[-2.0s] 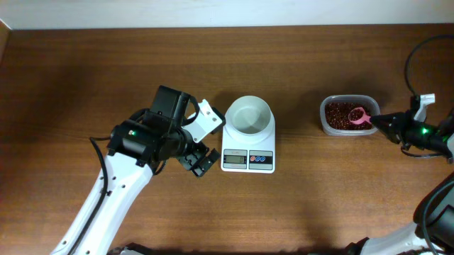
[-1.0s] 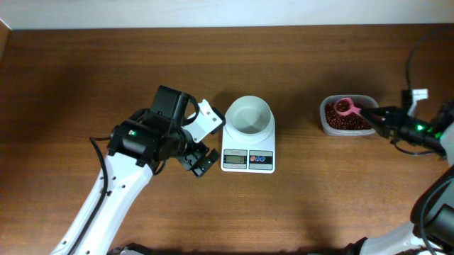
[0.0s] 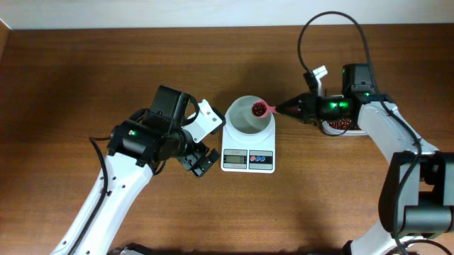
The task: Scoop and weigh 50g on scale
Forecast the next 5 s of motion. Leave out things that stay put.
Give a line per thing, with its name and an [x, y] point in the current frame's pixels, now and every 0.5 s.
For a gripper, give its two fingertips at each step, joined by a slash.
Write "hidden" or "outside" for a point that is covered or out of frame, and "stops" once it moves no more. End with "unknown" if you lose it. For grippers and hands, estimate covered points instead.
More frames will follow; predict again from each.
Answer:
pink scoop: [265, 109] [259, 108] [258, 107] [260, 108] [262, 110] [262, 109] [260, 106] [259, 106] [259, 106] [260, 107] [305, 96]
robot's right gripper: [278, 108]/[278, 109] [270, 110]/[270, 110] [267, 107]/[267, 107] [269, 110]/[269, 109] [268, 110]/[268, 110] [267, 116]/[267, 116] [270, 109]/[270, 109] [268, 108]/[268, 108] [267, 108]/[267, 108] [266, 108]/[267, 108] [305, 94]/[305, 94]

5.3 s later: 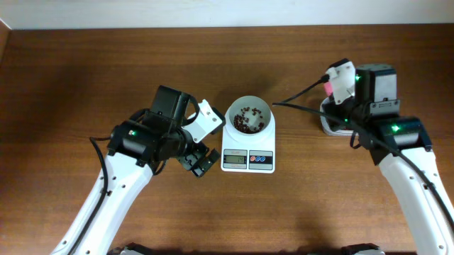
pink scoop: [329, 91] [348, 95] hidden hidden hidden hidden hidden [355, 116] [362, 116] [361, 114] [342, 112]
robot's right gripper: [334, 97]/[334, 97] [358, 106]/[358, 106] [367, 116]/[367, 116] [363, 111]/[363, 111] [349, 113]/[349, 113] [346, 117]/[346, 118] [362, 119]/[362, 119] [361, 117]/[361, 117] [372, 116]/[372, 117] [371, 115]/[371, 115] [363, 112]/[363, 112]

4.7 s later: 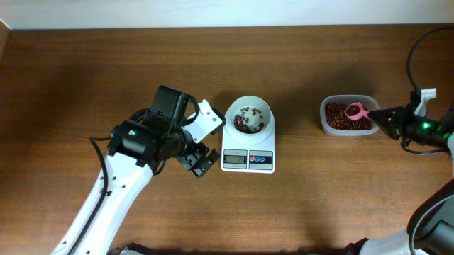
pink scoop: [359, 113] [328, 111] [297, 111] [273, 112] [265, 109] [263, 107] [262, 106] [261, 107] [257, 110] [258, 107] [258, 105]
robot's right gripper: [370, 114]/[370, 115] [344, 110]/[344, 110] [308, 111]/[308, 111] [279, 110]/[279, 111] [274, 108]/[274, 108] [273, 107]/[273, 107] [274, 106]/[274, 106] [271, 109]/[272, 109] [267, 111]/[268, 111] [268, 108]/[268, 108] [269, 107]/[269, 107]

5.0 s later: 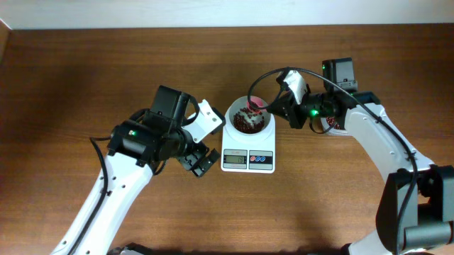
pink scoop: [258, 105] [257, 107] [255, 108] [253, 105] [254, 103] [266, 105] [305, 111] [325, 108] [361, 106] [376, 113] [372, 120]
robot's right gripper: [269, 107]/[269, 107] [268, 108]/[268, 108] [267, 109]/[267, 109] [265, 108]/[265, 108] [267, 105]/[267, 105] [269, 105]/[269, 105] [322, 114]/[322, 114] [334, 111]/[334, 111] [371, 100]/[371, 100] [383, 112]/[383, 112] [376, 119]/[376, 119]

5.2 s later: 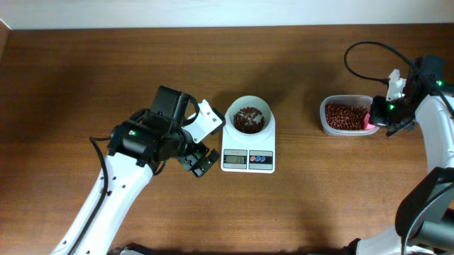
pink scoop: [370, 121] [361, 122] [352, 124] [352, 119] [350, 111] [347, 104] [336, 98] [304, 95] [274, 100] [265, 103] [264, 107]
robot's right gripper: [375, 120]/[375, 120] [363, 125]/[364, 125] [353, 123]/[353, 123] [367, 119]/[367, 119] [364, 113]/[364, 113] [360, 106]/[360, 106] [351, 101]/[351, 101] [316, 97]/[316, 97] [285, 101]/[285, 101] [277, 102]/[277, 102] [276, 107]/[277, 107]

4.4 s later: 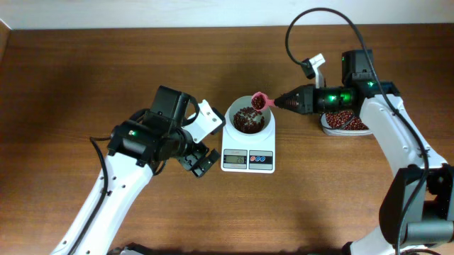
pink scoop: [265, 102] [264, 106] [262, 110] [257, 112] [256, 110] [253, 110] [251, 104] [275, 86] [292, 82] [328, 93] [360, 105]
robot's right gripper: [277, 102]/[277, 102] [277, 104]/[277, 104] [276, 110]/[276, 110] [269, 113]/[269, 113] [268, 113]/[268, 113] [266, 113]/[266, 113] [265, 107]/[265, 107] [291, 91]/[291, 91] [307, 86]/[307, 86] [326, 96]/[326, 96] [369, 110]/[369, 110]

